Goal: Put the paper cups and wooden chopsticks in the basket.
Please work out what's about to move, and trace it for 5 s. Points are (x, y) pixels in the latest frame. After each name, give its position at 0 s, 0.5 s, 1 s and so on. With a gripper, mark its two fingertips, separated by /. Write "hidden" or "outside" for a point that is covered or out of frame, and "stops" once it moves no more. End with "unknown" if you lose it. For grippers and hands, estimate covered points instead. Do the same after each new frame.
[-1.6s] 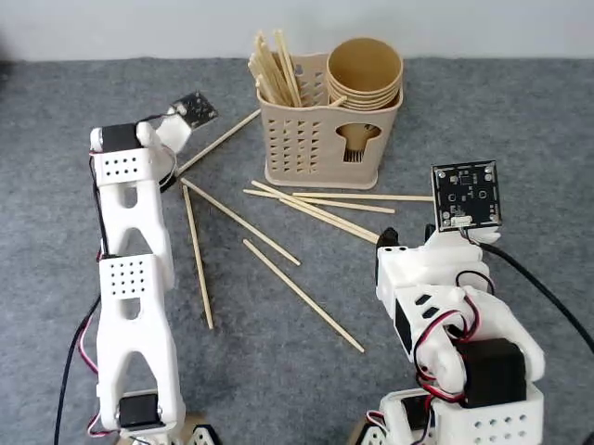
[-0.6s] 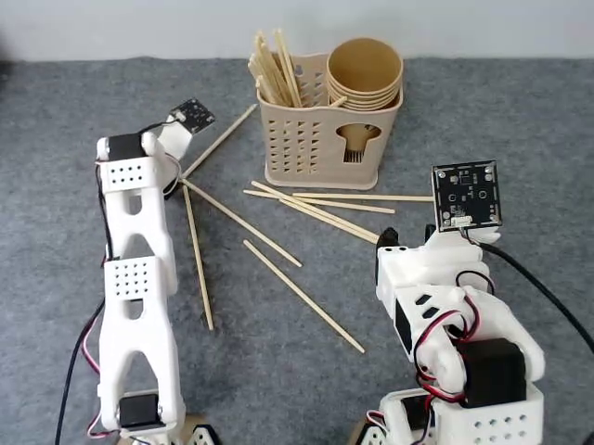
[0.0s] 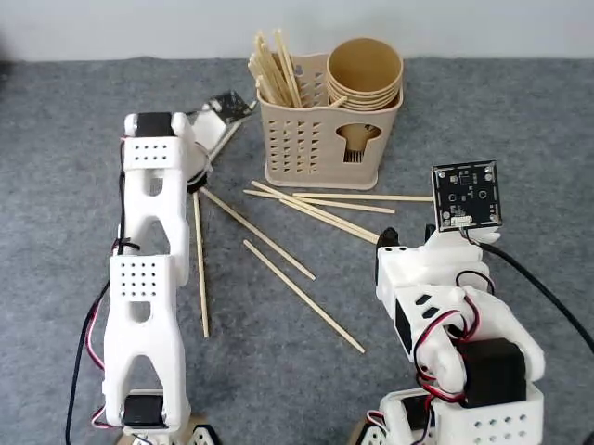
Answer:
wooden chopstick: (216, 151) (216, 154) (216, 157) (215, 160) (207, 137) (190, 101) (175, 63) (191, 57) (208, 63) (228, 109) (233, 154)
left gripper: (184, 176)/(194, 190) (184, 179)/(193, 190) (185, 182)/(192, 189) (186, 184)/(190, 189) (173, 165)/(178, 170) (158, 140)/(164, 145) (148, 117)/(156, 121) (169, 112)/(179, 115) (199, 82)/(208, 83) (236, 51)/(244, 52) (212, 72)/(222, 71)

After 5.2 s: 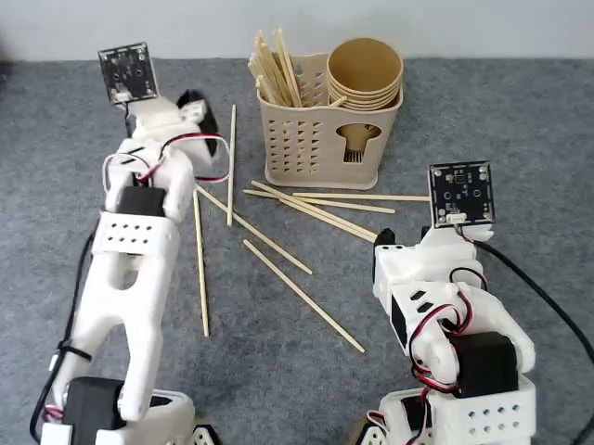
wooden chopstick: (232, 164) (232, 164) (232, 164) (226, 166) (219, 149) (218, 118) (226, 89) (269, 80) (276, 91) (266, 109) (263, 70)
left gripper: (185, 92)/(197, 90) (188, 145)/(207, 145) (208, 157)/(227, 157) (219, 160)/(231, 160) (215, 143)/(222, 143) (214, 115)/(221, 115) (221, 90)/(229, 90) (264, 85)/(272, 86) (270, 99)/(278, 100) (259, 125)/(268, 126) (257, 49)/(267, 49)

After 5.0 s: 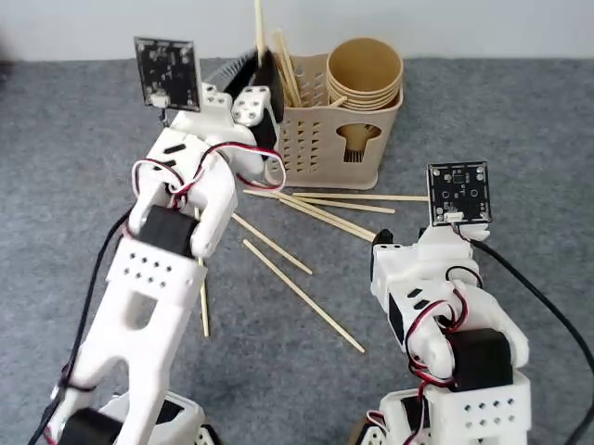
wooden chopstick: (263, 70) (283, 65) (300, 117) (251, 178) (237, 191) (237, 191) (237, 191) (237, 191) (235, 194) (234, 198) (232, 201)
wooden chopstick: (316, 210) (316, 210) (316, 210) (316, 210) (316, 210) (316, 210) (316, 210) (316, 210) (307, 219) (296, 230) (286, 242)
wooden chopstick: (342, 227) (342, 227) (342, 227) (342, 227) (342, 227) (342, 227) (342, 227) (342, 227) (338, 236) (334, 248) (329, 260)
left gripper: (257, 49)/(267, 49) (277, 22)/(286, 22) (268, 34)/(288, 32) (224, 18)/(240, 16) (148, 85)/(164, 82) (101, 199)/(119, 196) (105, 261)/(123, 258) (111, 275)/(129, 271) stops
right gripper: (384, 230)/(422, 229) (385, 230)/(422, 229) (385, 230)/(422, 229) (385, 230)/(422, 229) (384, 231)/(421, 228) (353, 246)/(386, 235) (329, 235)/(355, 219) (333, 232)/(350, 211) (329, 238)/(341, 221) (321, 247)/(329, 235) (314, 255)/(317, 248)

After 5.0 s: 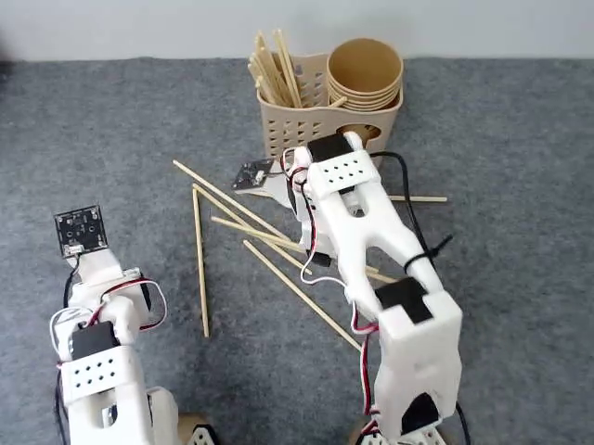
wooden chopstick: (286, 242) (270, 179) (255, 83) (292, 46) (292, 66) (292, 86) (291, 94) stops
wooden chopstick: (329, 260) (317, 219) (277, 139) hidden hidden (302, 91) stops
right gripper: (314, 255)/(317, 248) (296, 206)/(302, 200) (269, 109)/(279, 105) (273, 14)/(286, 11) (293, 74)/(311, 68) (312, 134)/(335, 124) (328, 195)/(351, 179) (280, 231)/(299, 212) (245, 231)/(263, 210) (236, 225)/(253, 206) (235, 216)/(247, 202)

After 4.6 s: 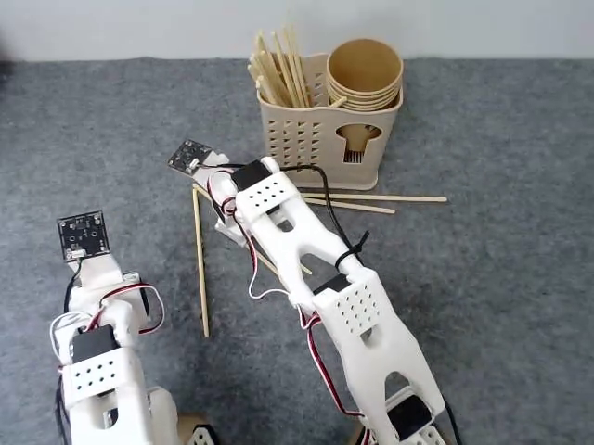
wooden chopstick: (232, 201) (225, 195) (218, 188) hidden hidden hidden hidden hidden hidden hidden hidden
wooden chopstick: (252, 229) (252, 221) (252, 213) hidden hidden hidden hidden (274, 225) stops
right gripper: (236, 223)/(251, 205) (235, 215)/(246, 201) (234, 206)/(241, 197) (239, 137)/(247, 131) (249, 29)/(259, 23) (275, 0)/(287, 0) (278, 0)/(289, 0) (275, 0)/(286, 0) (288, 9)/(308, 8) (283, 55)/(306, 49) (278, 100)/(303, 89)

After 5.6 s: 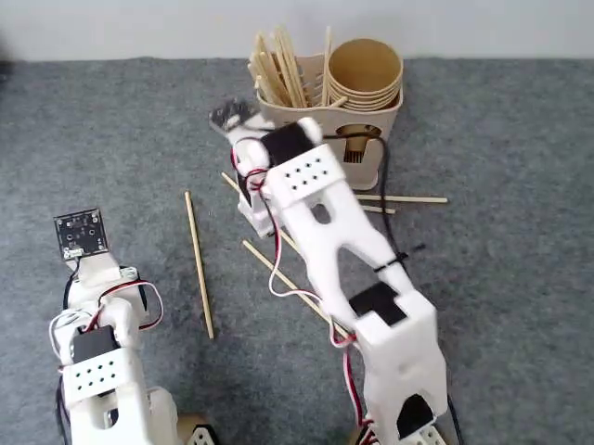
wooden chopstick: (274, 225) (274, 225) (271, 228) (266, 232) (261, 228) (252, 171) (259, 149) (295, 60) (298, 71) (300, 82) (303, 93)
wooden chopstick: (303, 296) (303, 296) (305, 293) (308, 289) (305, 290) (310, 261) (308, 245) (306, 109) (307, 104) (308, 98) (308, 93)
right gripper: (256, 204)/(277, 188) (251, 241)/(271, 221) (257, 248)/(273, 232) (268, 248)/(276, 240) (266, 245)/(273, 238) (274, 212)/(281, 207) (282, 192)/(293, 187) (285, 50)/(306, 42) (293, 54)/(317, 46) (301, 59)/(329, 51) (309, 63)/(340, 56)

